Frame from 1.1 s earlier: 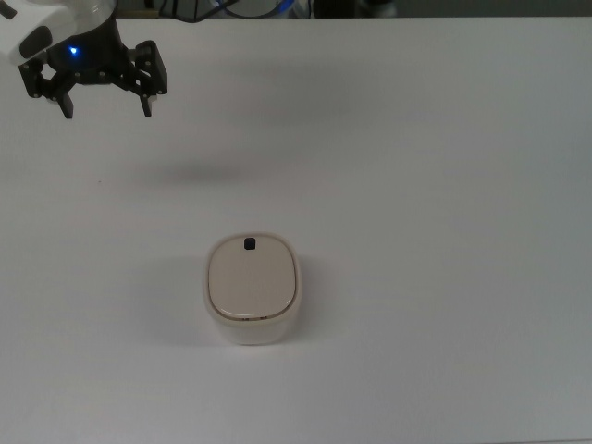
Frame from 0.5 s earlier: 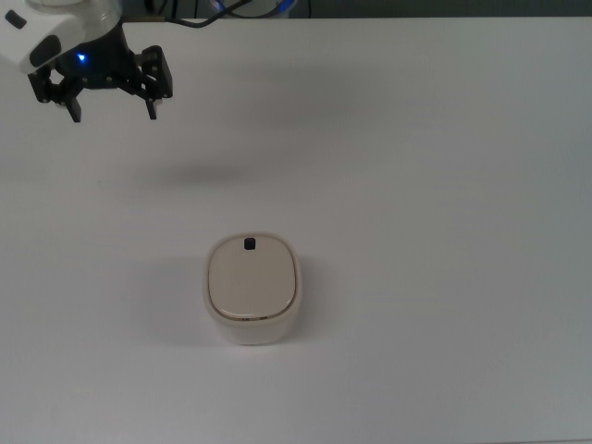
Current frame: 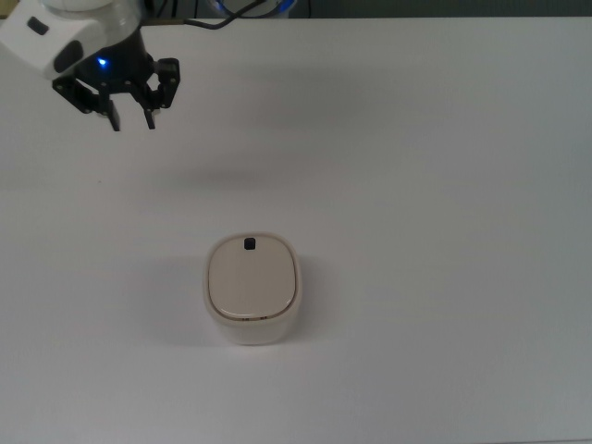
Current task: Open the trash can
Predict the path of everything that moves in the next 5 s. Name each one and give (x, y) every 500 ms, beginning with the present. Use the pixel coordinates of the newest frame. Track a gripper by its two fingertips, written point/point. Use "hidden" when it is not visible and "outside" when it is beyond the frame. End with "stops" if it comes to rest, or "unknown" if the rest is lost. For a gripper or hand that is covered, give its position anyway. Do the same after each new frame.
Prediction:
beige trash can lid: (252, 277) (252, 277) (252, 277) (252, 277) (252, 277) (252, 282) (253, 292) stops
gripper: (118, 126)/(151, 124) (174, 164)/(175, 163) (213, 229)/(214, 229) (239, 264)/(240, 264) (239, 264)/(239, 264) (225, 262)/(229, 261) (171, 225)/(192, 223) (121, 158)/(174, 155) (99, 144)/(172, 141) (103, 140)/(174, 137) (104, 139)/(175, 136)

